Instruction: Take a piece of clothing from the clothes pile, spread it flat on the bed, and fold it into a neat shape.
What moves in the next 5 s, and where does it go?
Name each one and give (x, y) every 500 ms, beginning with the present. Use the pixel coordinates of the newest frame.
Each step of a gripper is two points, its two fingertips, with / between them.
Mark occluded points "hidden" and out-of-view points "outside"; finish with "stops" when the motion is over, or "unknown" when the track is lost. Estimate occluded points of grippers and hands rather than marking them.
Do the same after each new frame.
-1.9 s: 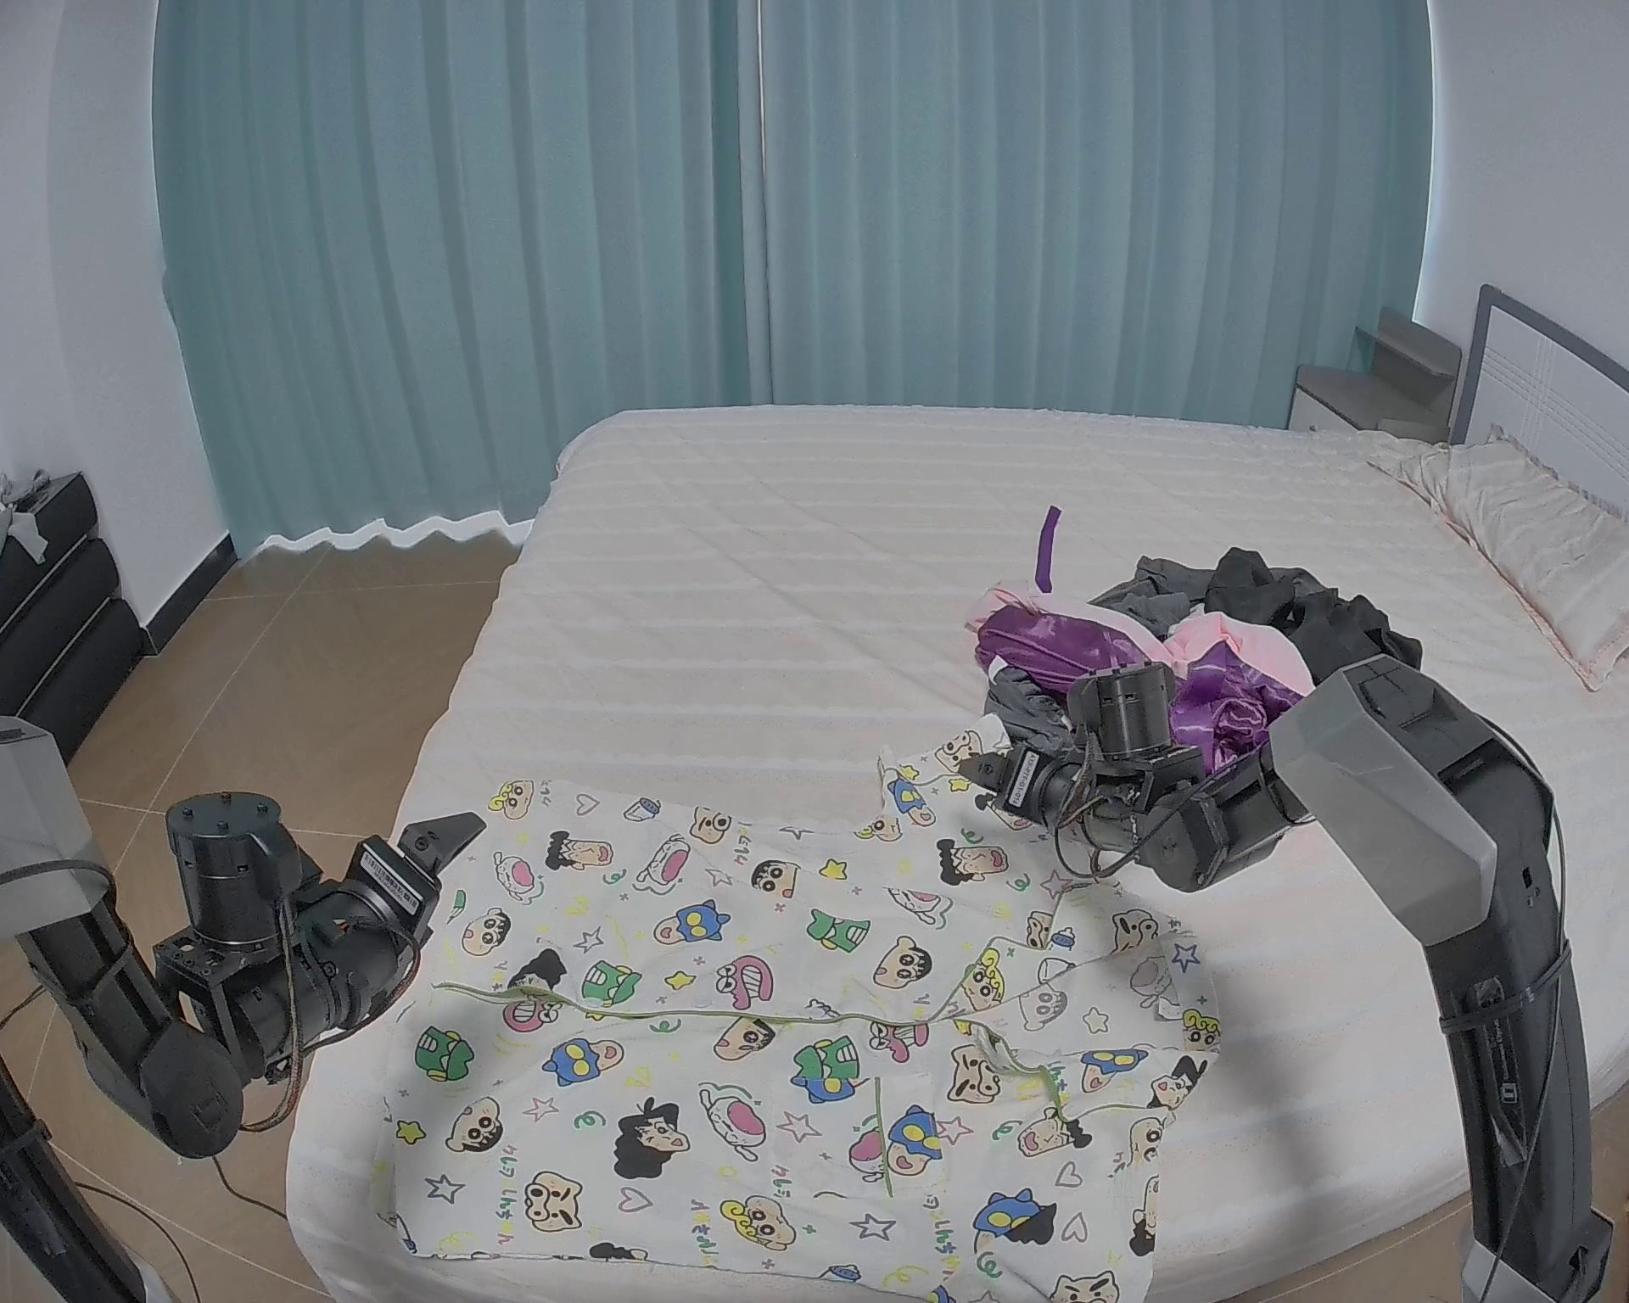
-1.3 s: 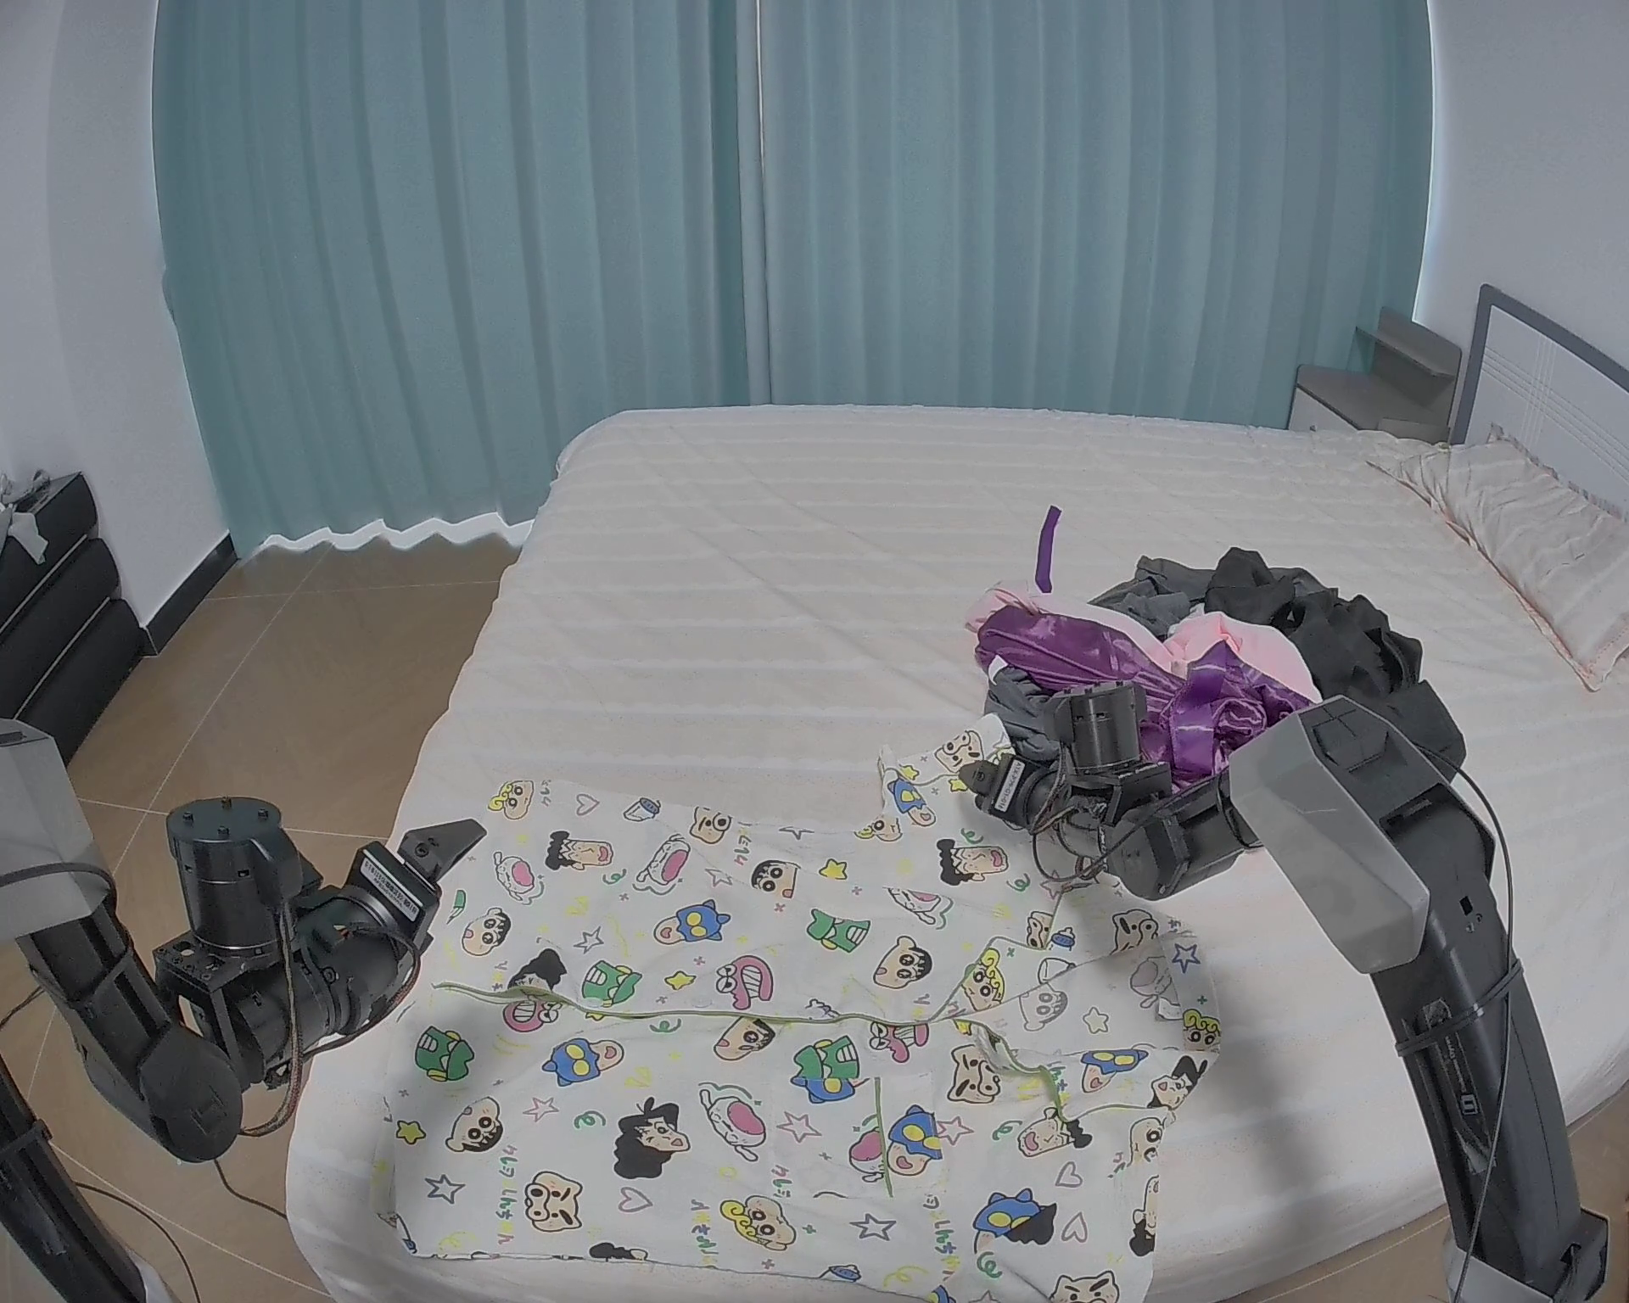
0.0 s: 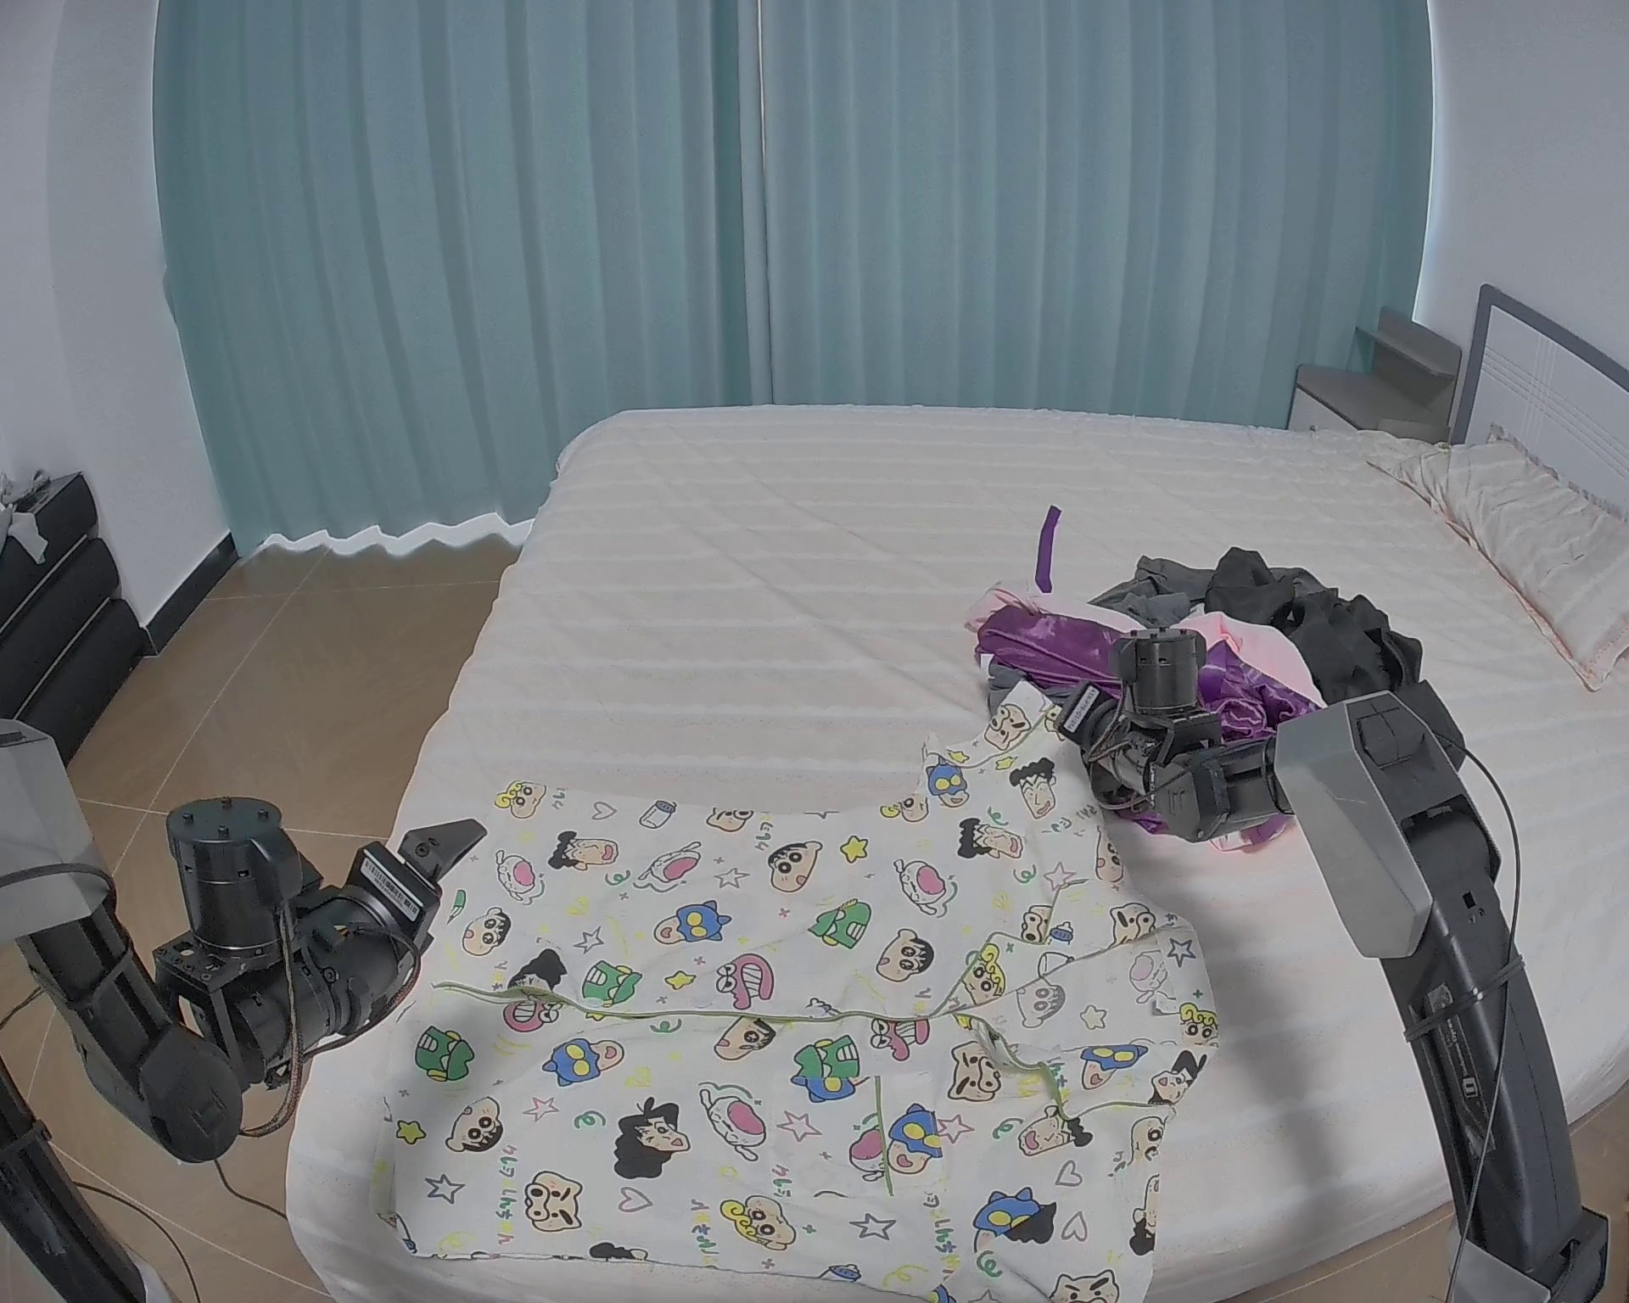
white cartoon-print pajama shirt: (817, 1023) (817, 1023) (820, 1000) (814, 919) (814, 873) (814, 873) (814, 873) (814, 873) (814, 869) (815, 860) (816, 849)
robot's left gripper: (428, 934)/(479, 833) (430, 936)/(481, 835) (435, 957)/(488, 858) (431, 1079)/(487, 981) (442, 1114)/(511, 1026) (459, 1095)/(535, 1021) (467, 1072)/(550, 1008) (453, 1044)/(525, 980) (463, 980)/(467, 976) (460, 962)/(463, 957) (458, 966)/(461, 961)
robot's right gripper: (1079, 707)/(1107, 726) (1075, 732)/(1149, 781) (1121, 801)/(1205, 849) (1136, 891)/(1226, 945) (1116, 906)/(1207, 963) (1109, 894)/(1195, 956) (1107, 898)/(1192, 961) (1096, 913)/(1183, 972) (1053, 936)/(1148, 977) (1013, 946)/(1111, 973) (978, 941)/(1062, 961)

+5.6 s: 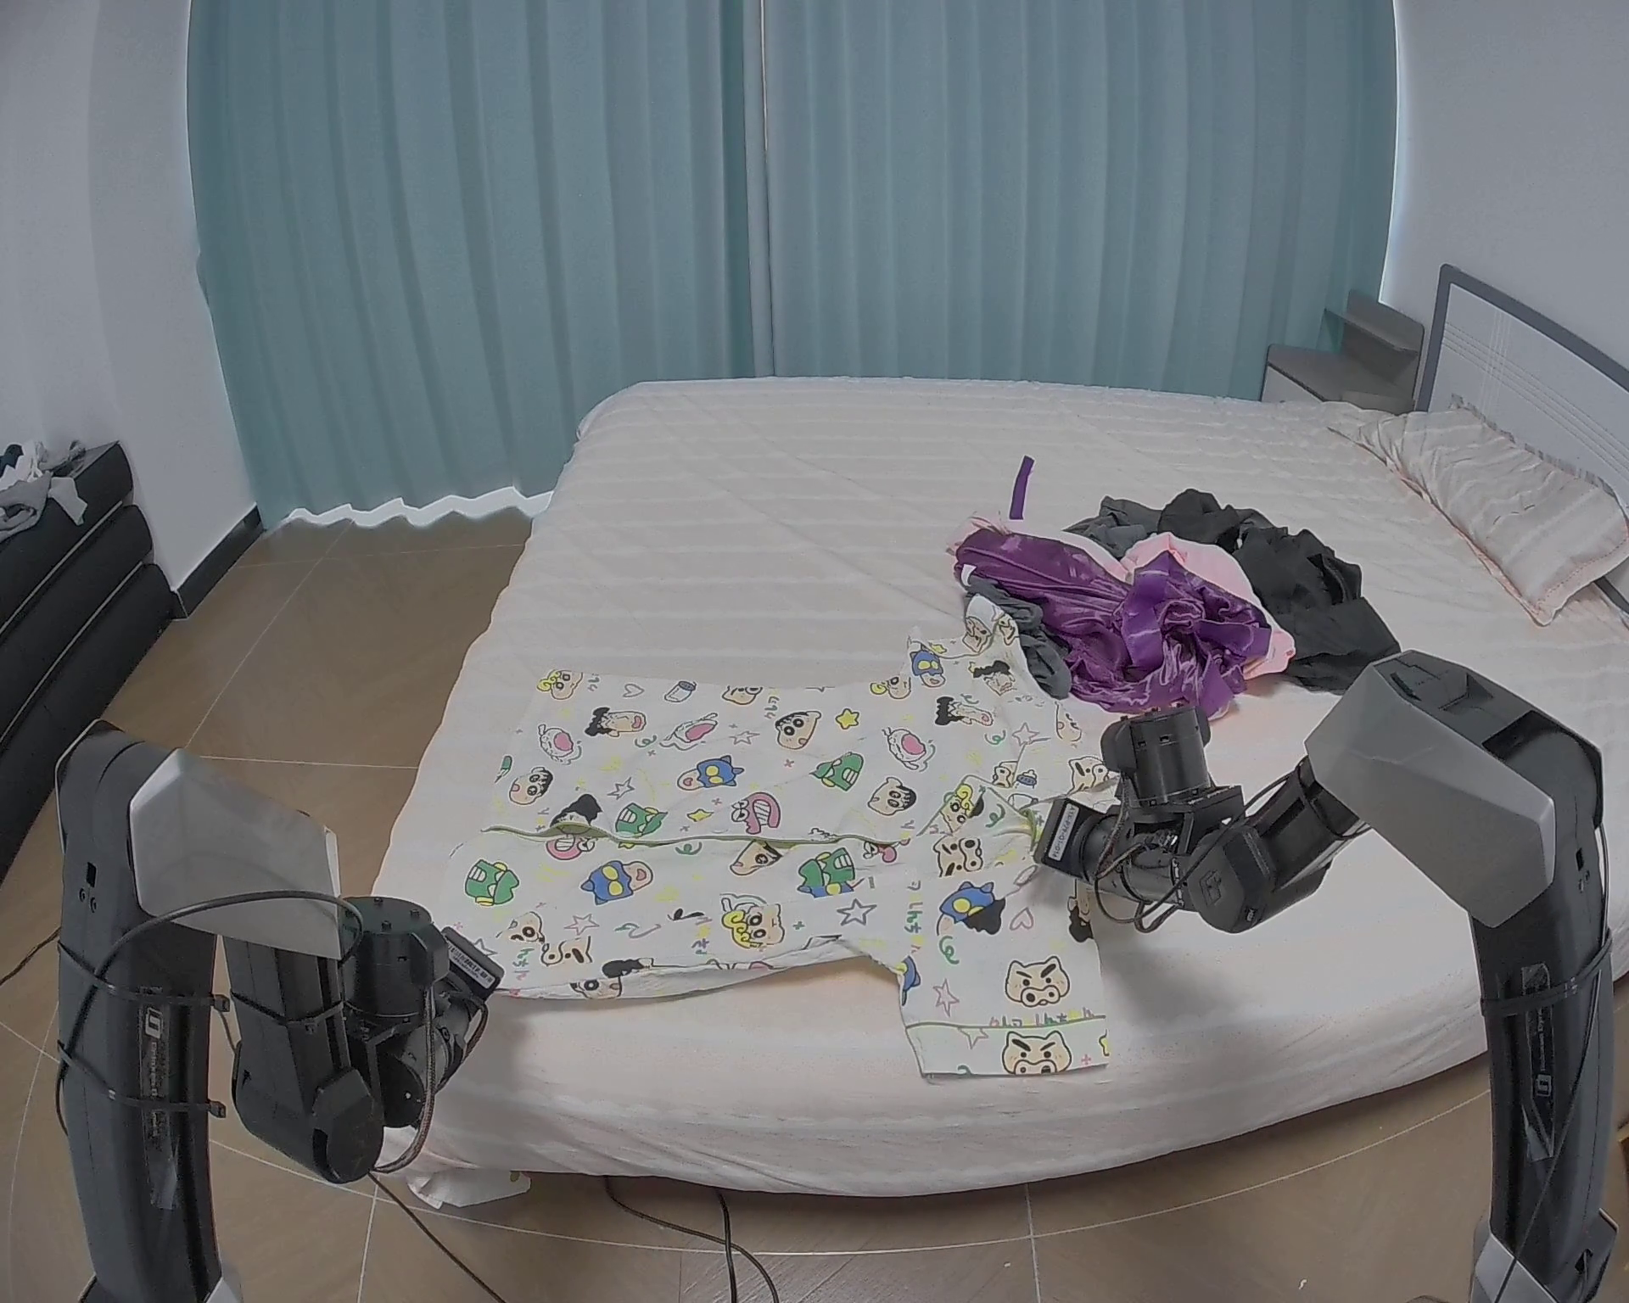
white cartoon-print pajama shirt: (817, 835) (817, 834) (817, 832) (817, 832) (817, 832) (817, 832) (820, 844) (822, 863) (822, 881) (819, 907) (817, 924)
robot's left gripper: (459, 961)/(462, 957) (464, 956)/(467, 952) (464, 957)/(467, 953) (464, 962)/(467, 958) (463, 963)/(466, 959) (463, 963)/(466, 959) (459, 965)/(462, 961) (452, 993)/(456, 989) (450, 1034)/(454, 1031) (448, 1073)/(453, 1071) (445, 1087)/(451, 1085)
robot's right gripper: (1061, 843)/(1065, 844) (1041, 849)/(1114, 879) (1094, 852)/(1182, 892) (1025, 997)/(1126, 1000) (1010, 1024)/(1112, 1019) (1047, 1027)/(1052, 1027) (1084, 1034)/(1089, 1034) (1131, 1080)/(1136, 1080) (1141, 1117)/(1146, 1115) (1152, 1158)/(1157, 1156) (1150, 1194)/(1155, 1192)

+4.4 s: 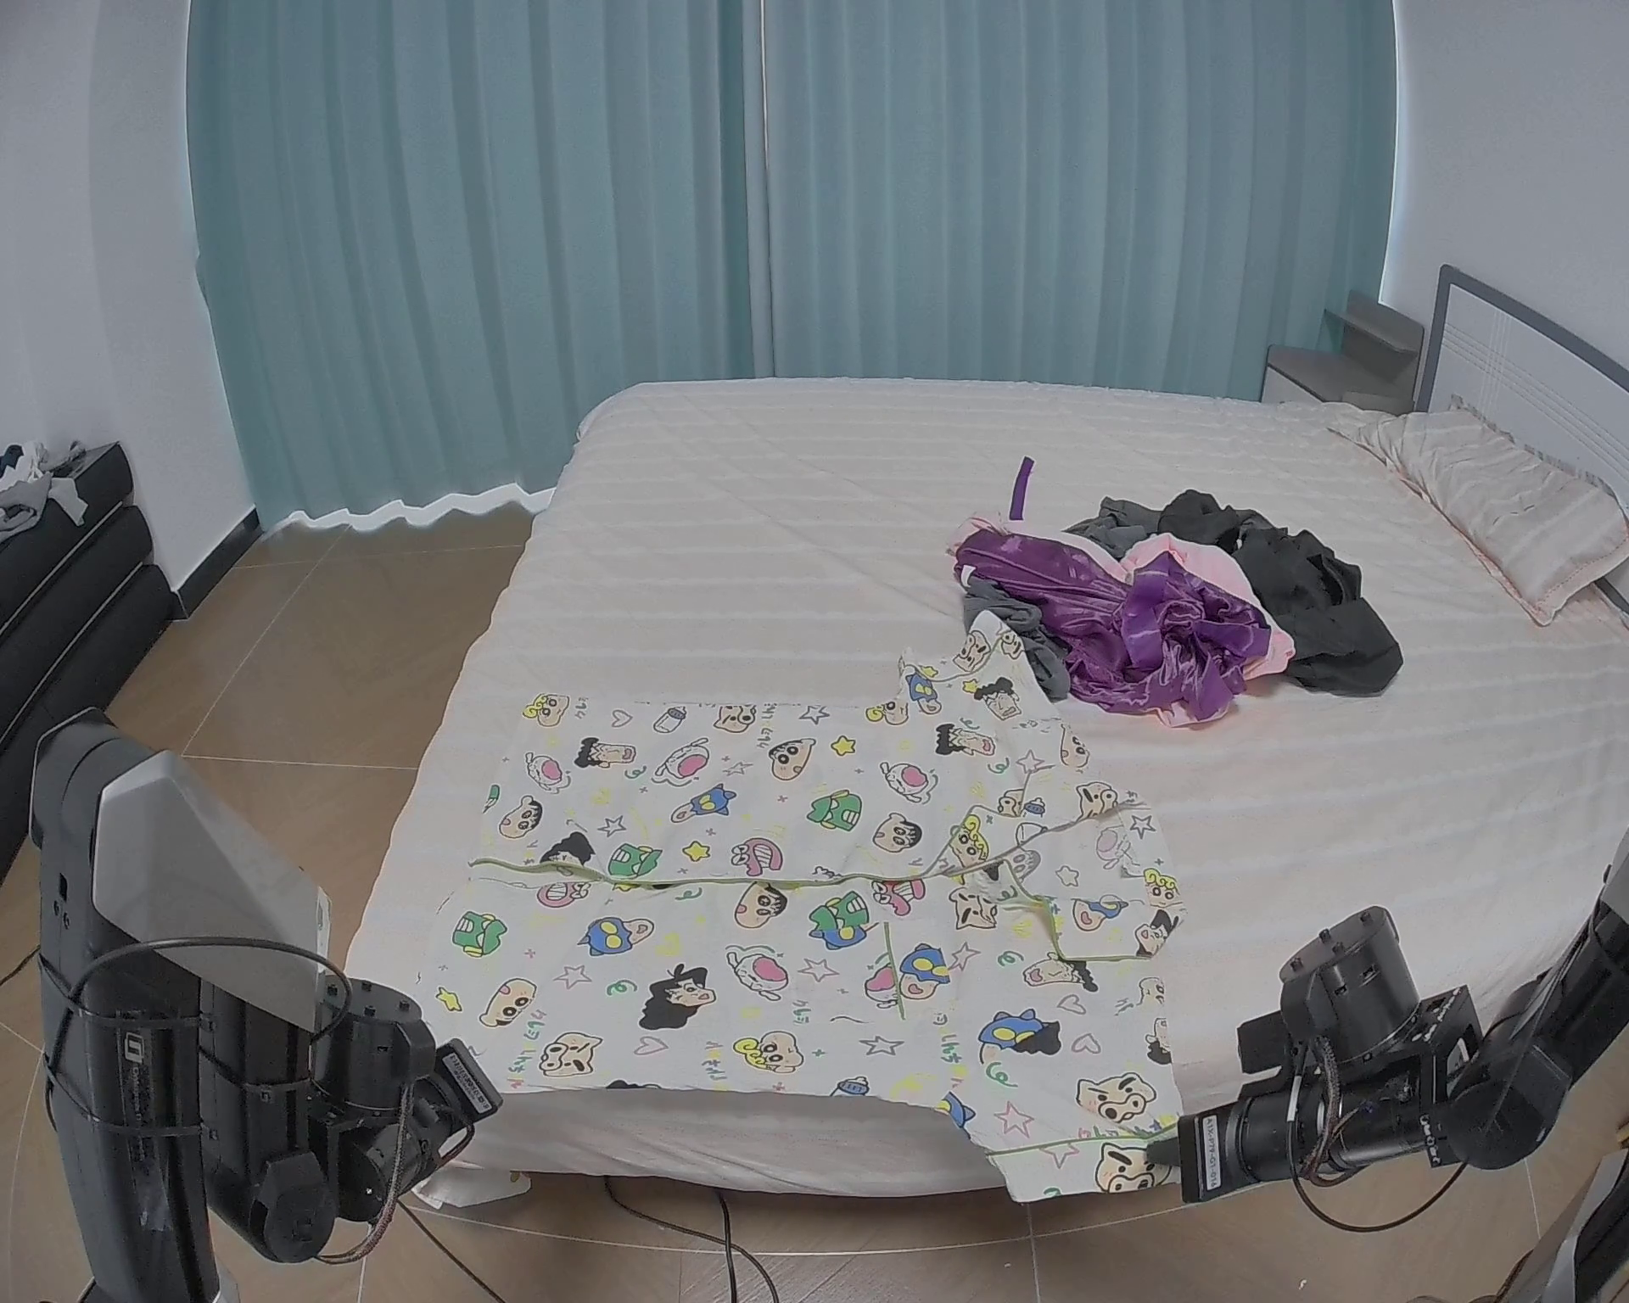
white cartoon-print pajama shirt: (820, 904) (818, 920) (813, 938) (813, 936) (813, 923) (811, 902) (810, 886) (812, 874) stops
robot's left gripper: (450, 1068)/(454, 1065) (449, 1082)/(454, 1080) (429, 1119)/(435, 1118) (444, 1079)/(450, 1079) (450, 996)/(457, 995) (471, 947)/(477, 944) (488, 905)/(493, 901) (495, 881)/(499, 877) (498, 875)/(502, 871) (465, 909)/(535, 834) (435, 907)/(497, 813)
robot's right gripper: (1153, 1148)/(1158, 1147) (1150, 1192)/(1155, 1190) (1158, 1200)/(1164, 1198) (1136, 1157)/(1141, 1156) (1130, 1076)/(1135, 1075) (1118, 980)/(1124, 981) (1106, 904)/(1110, 906) (1086, 869)/(1090, 871) (1078, 859)/(1082, 861) (1057, 849)/(1094, 874) (1077, 788)/(1152, 866)

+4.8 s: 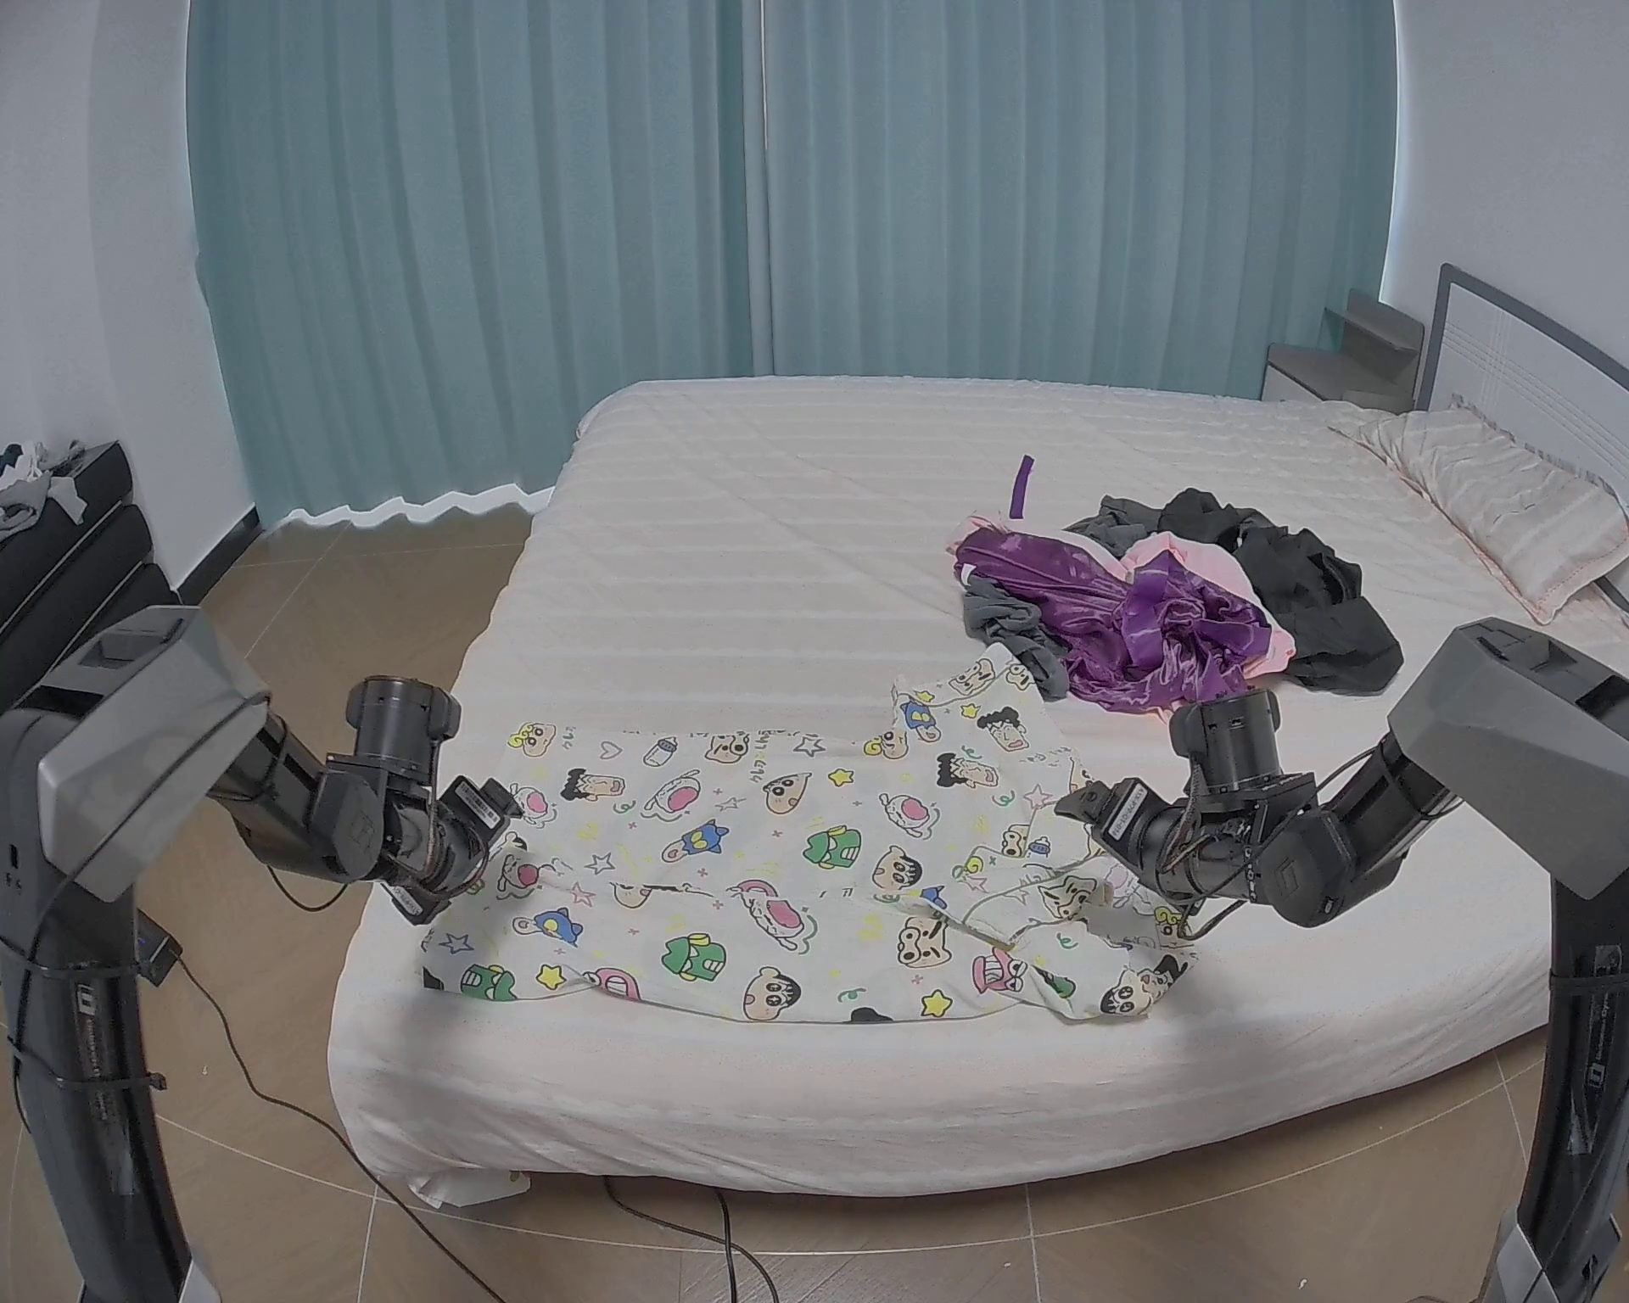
robot's left gripper: (446, 898)/(514, 817) (421, 964)/(469, 851) (445, 1015)/(488, 898) (450, 1024)/(493, 909) (451, 1031)/(494, 917) (452, 1035)/(495, 922) (452, 1041)/(496, 929) (452, 1033)/(495, 923) (454, 1044)/(497, 935) stops
robot's right gripper: (1064, 809)/(1142, 876) (1052, 802)/(1122, 892) (1026, 834)/(1094, 919) (1037, 850)/(1070, 887) (1067, 882)/(1070, 886) (1101, 857)/(1104, 861) (1101, 805)/(1106, 809) (1088, 857)/(1093, 861) (1091, 918)/(1097, 922) (1066, 960)/(1183, 1015) (1056, 924)/(1161, 944)

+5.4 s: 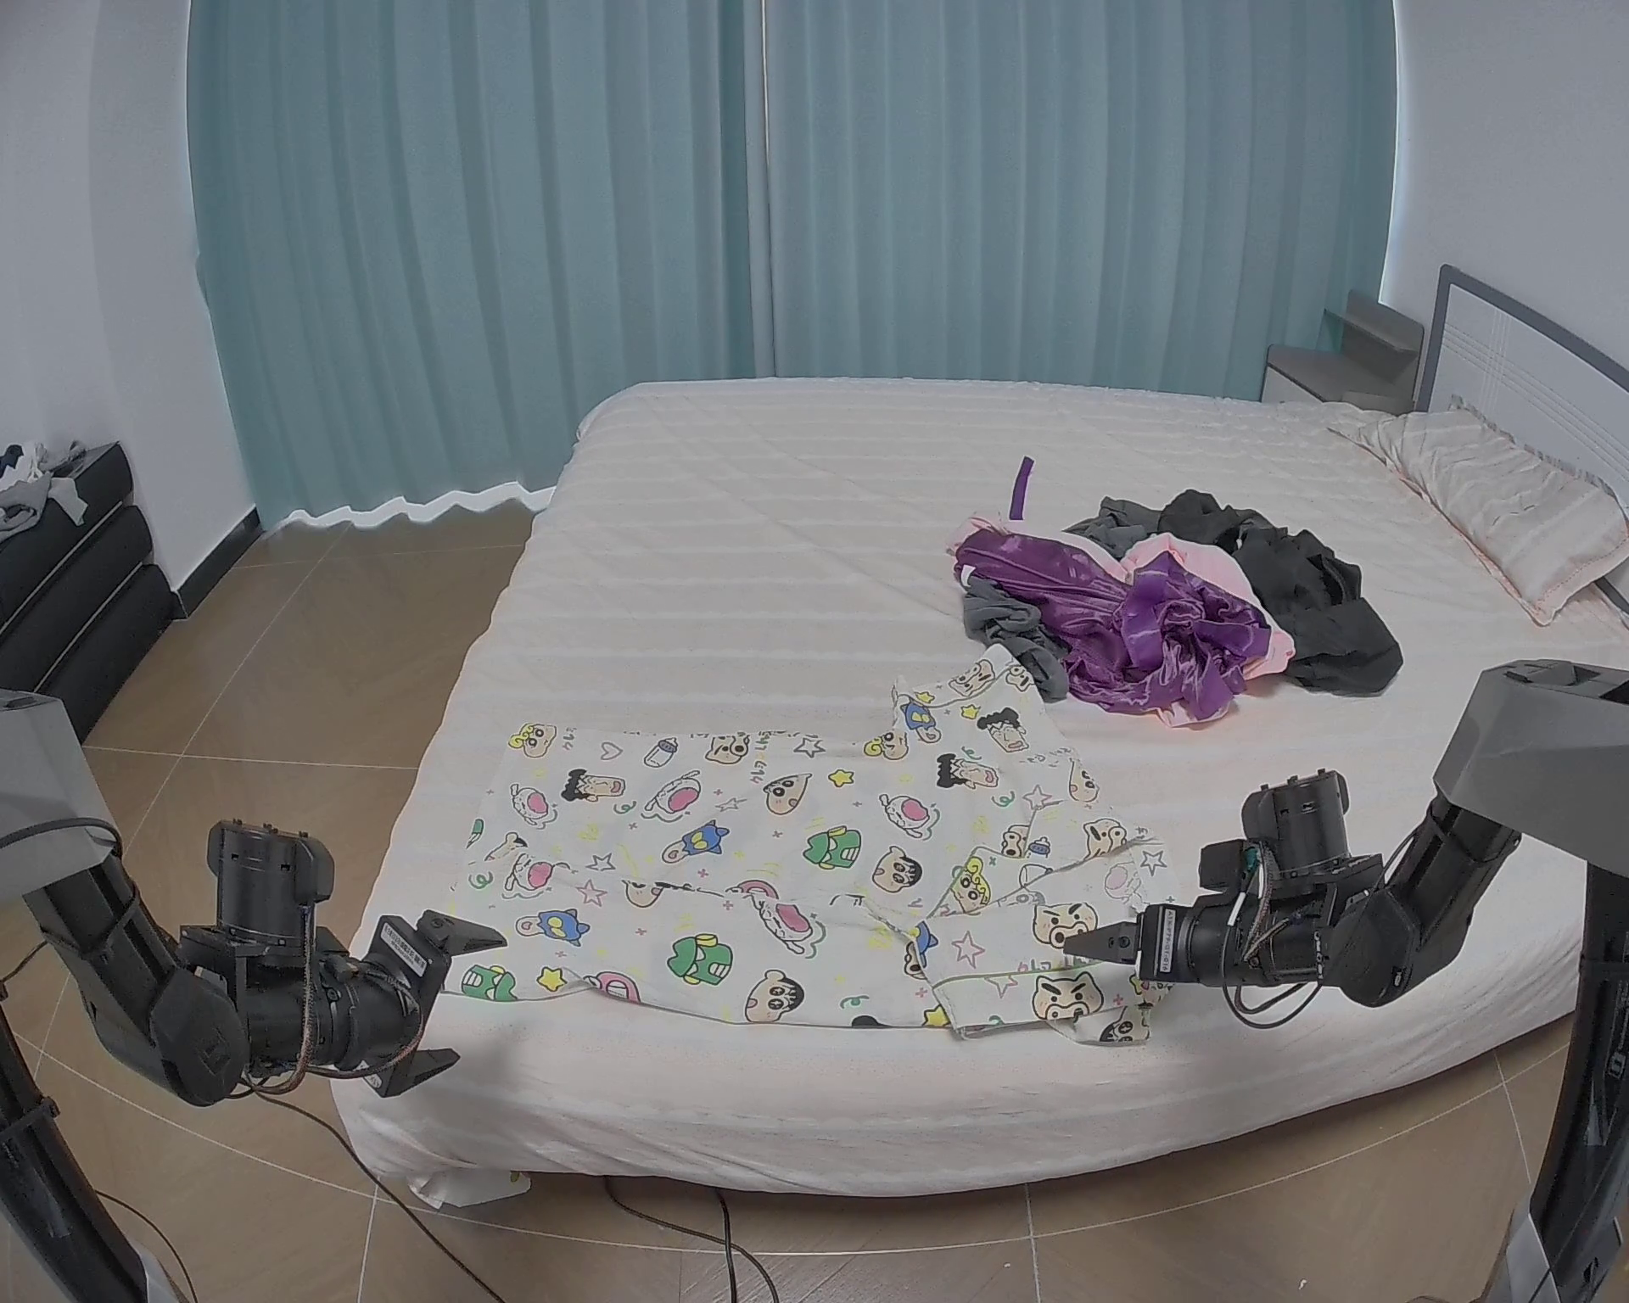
white cartoon-print pajama shirt: (814, 870) (814, 870) (814, 869) (814, 866) (814, 863) (814, 863) (815, 869) (817, 905) (817, 962) (829, 986) (844, 994)
robot's left gripper: (455, 1051)/(500, 942) (457, 1053)/(501, 945) (457, 1053)/(501, 945) (457, 1053)/(502, 945) (457, 1053)/(502, 945) (455, 1052)/(500, 944) (452, 1036)/(495, 927) (451, 1030)/(491, 921) (452, 1024)/(493, 915) (451, 1026)/(497, 920) (401, 1018)/(488, 976)
robot's right gripper: (1070, 946)/(1153, 954) (1043, 933)/(1118, 940) (1057, 934)/(1070, 937) (1075, 884)/(1078, 885) (1076, 860)/(1079, 861) (1051, 855)/(1113, 875) (1129, 860)/(1207, 901) (1137, 877)/(1205, 944) (1140, 883)/(1208, 950) (1139, 890)/(1207, 957) (1135, 902)/(1205, 966)

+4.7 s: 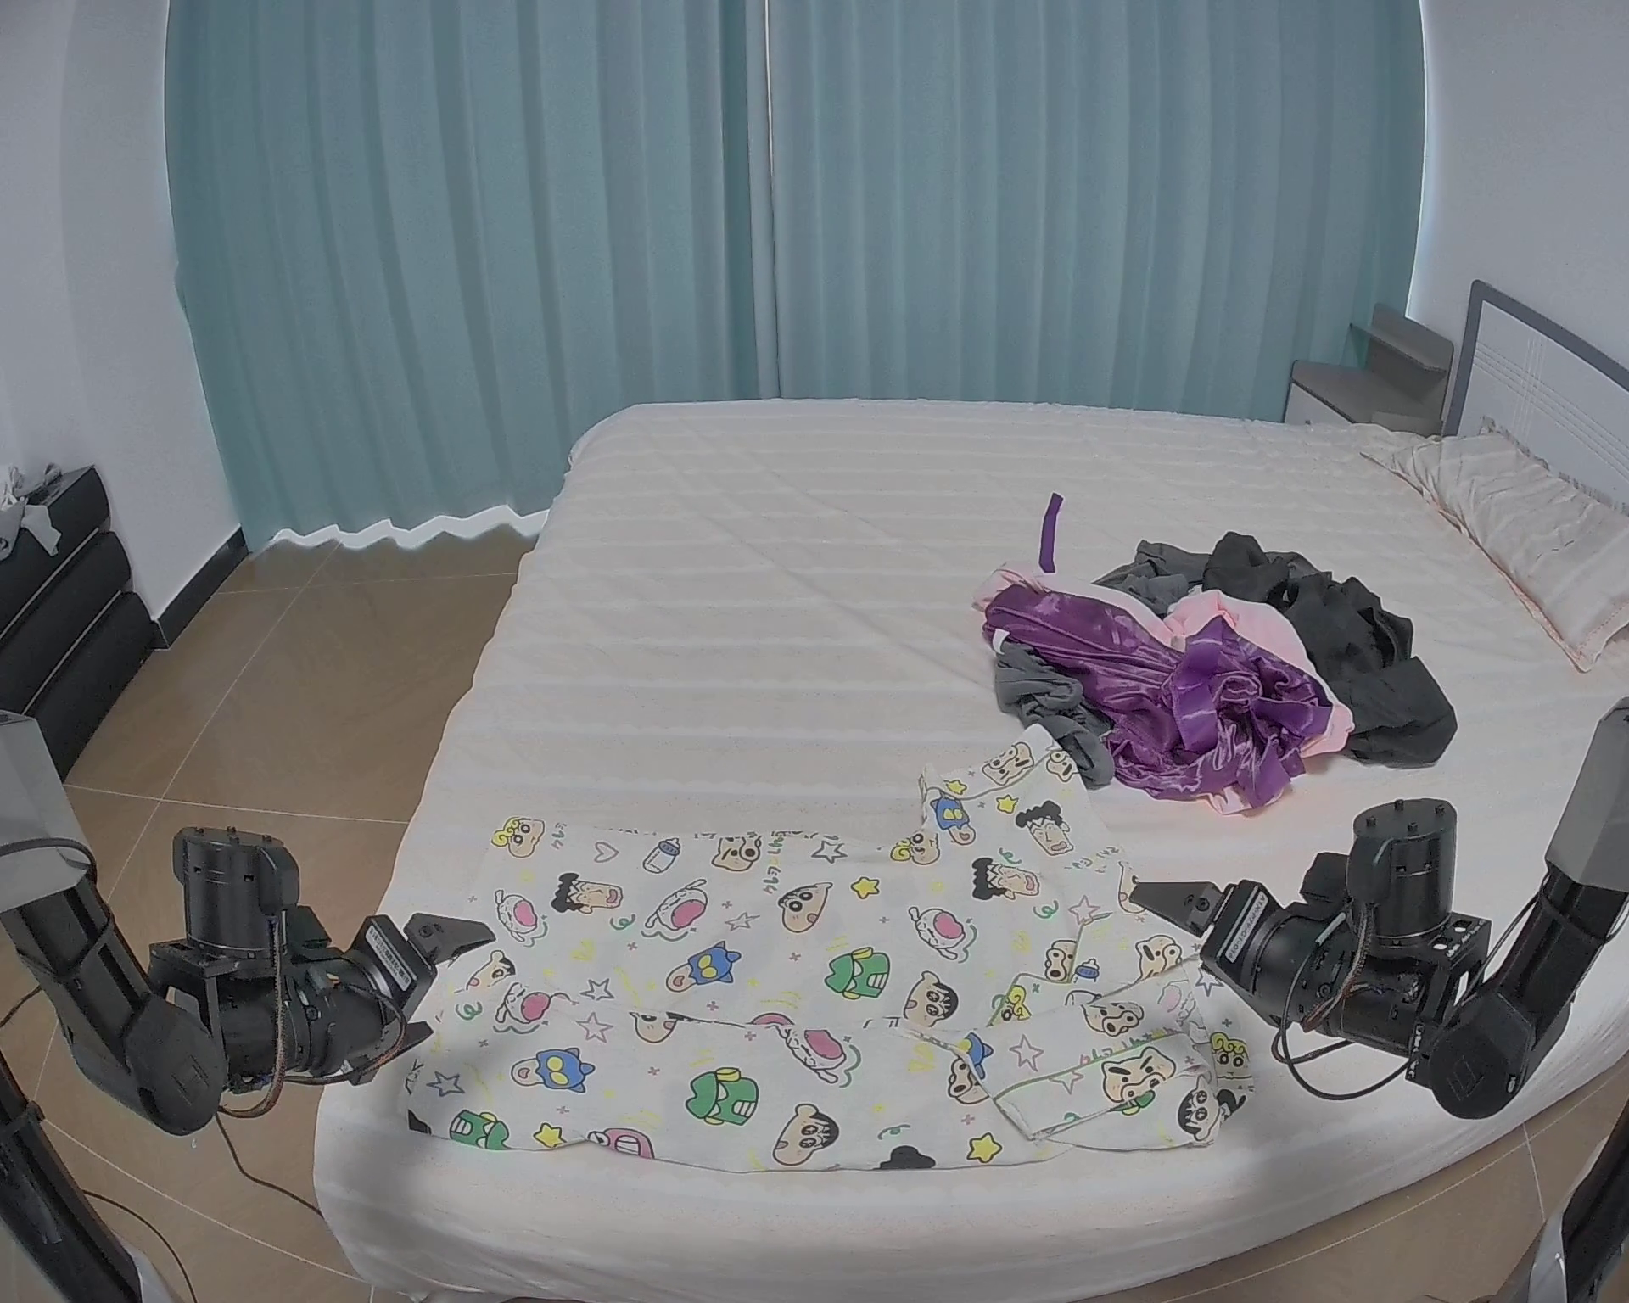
robot's left gripper: (429, 1025)/(489, 937) (399, 1033)/(494, 1021) (418, 1071)/(510, 1066) (450, 1090)/(455, 1089) (436, 1127)/(440, 1127) (385, 1132)/(476, 1126) (365, 1008)/(451, 992) (423, 1037)/(505, 1027) (470, 1047)/(474, 1046) stops
robot's right gripper: (1138, 894)/(1207, 960) (1132, 908)/(1203, 971) (1129, 915)/(1201, 977) (1128, 919)/(1200, 981) (1126, 926)/(1198, 987) (1124, 932)/(1198, 991) (1124, 935)/(1199, 993) (1121, 950)/(1199, 1003) (1145, 981)/(1228, 1016) (1138, 1003)/(1214, 1052) (1171, 1035)/(1174, 1038)

